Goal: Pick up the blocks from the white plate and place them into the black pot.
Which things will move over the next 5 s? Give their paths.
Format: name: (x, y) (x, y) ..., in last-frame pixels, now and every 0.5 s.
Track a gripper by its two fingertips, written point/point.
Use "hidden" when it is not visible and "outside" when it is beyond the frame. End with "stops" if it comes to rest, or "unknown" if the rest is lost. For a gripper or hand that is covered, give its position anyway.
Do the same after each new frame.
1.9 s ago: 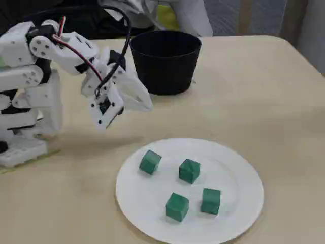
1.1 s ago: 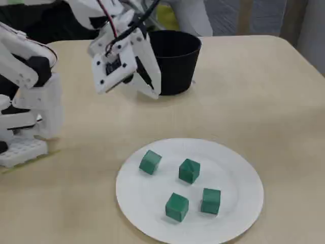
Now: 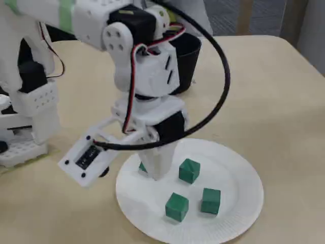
gripper: (157, 179)/(158, 179) (156, 190)/(192, 211) (159, 199)/(199, 219) (166, 207)/(189, 218) (195, 197)/(209, 201) (207, 38)/(217, 30) (176, 18)/(181, 10) (174, 29)/(183, 15) (176, 28)/(176, 28) (164, 127)/(164, 127) (186, 170)/(186, 170)

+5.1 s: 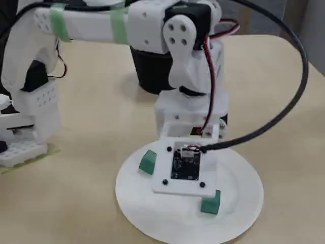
green block: (211, 201) hidden hidden hidden hidden (235, 12) hidden hidden hidden hidden hidden
gripper: (190, 177)/(190, 177) (196, 184)/(231, 186) (195, 190)/(241, 197) (193, 199)/(231, 206) (199, 203)/(213, 206) (242, 61)/(256, 54) (181, 15)/(187, 7) (163, 32)/(169, 25) (166, 41)/(180, 22) (178, 39)/(178, 39) (199, 97)/(199, 97)

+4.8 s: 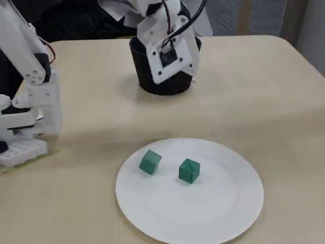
green block: (189, 171) (189, 171) (189, 171) (189, 171) (189, 171) (189, 171) (189, 171) (187, 170) (204, 72) hidden hidden
gripper: (197, 72)/(197, 72) (192, 125)/(192, 125) (174, 137)/(174, 137) (154, 152)/(155, 152) (161, 155)/(194, 167) (168, 158)/(204, 172) (172, 166)/(202, 179) (178, 173)/(189, 177) (229, 90)/(242, 86) (188, 11)/(194, 2) (176, 23)/(180, 14)

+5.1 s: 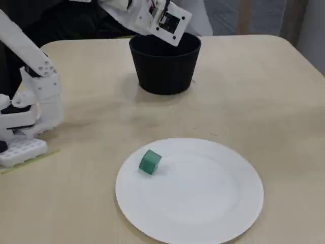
green block: (150, 162) (150, 162) (150, 162) (150, 162) (150, 162) (150, 162) (155, 159) (178, 145) (201, 130) (198, 104) (178, 71)
gripper: (175, 28)/(180, 19) (171, 37)/(180, 18) (184, 45)/(184, 45) (168, 116)/(168, 116) (155, 138)/(155, 138) (141, 152)/(149, 156) (137, 156)/(164, 168) (140, 162)/(160, 172) (162, 161)/(173, 165) (235, 32)/(243, 22) outside

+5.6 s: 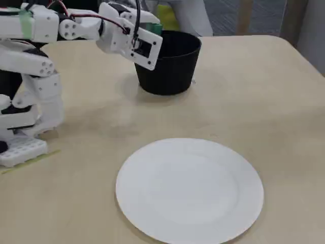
gripper: (157, 34)/(160, 24) (152, 34)/(154, 25) (161, 29)/(165, 17) (165, 37)/(165, 34) (178, 59)/(178, 59) (150, 85)/(150, 85) (148, 99)/(148, 99) stops

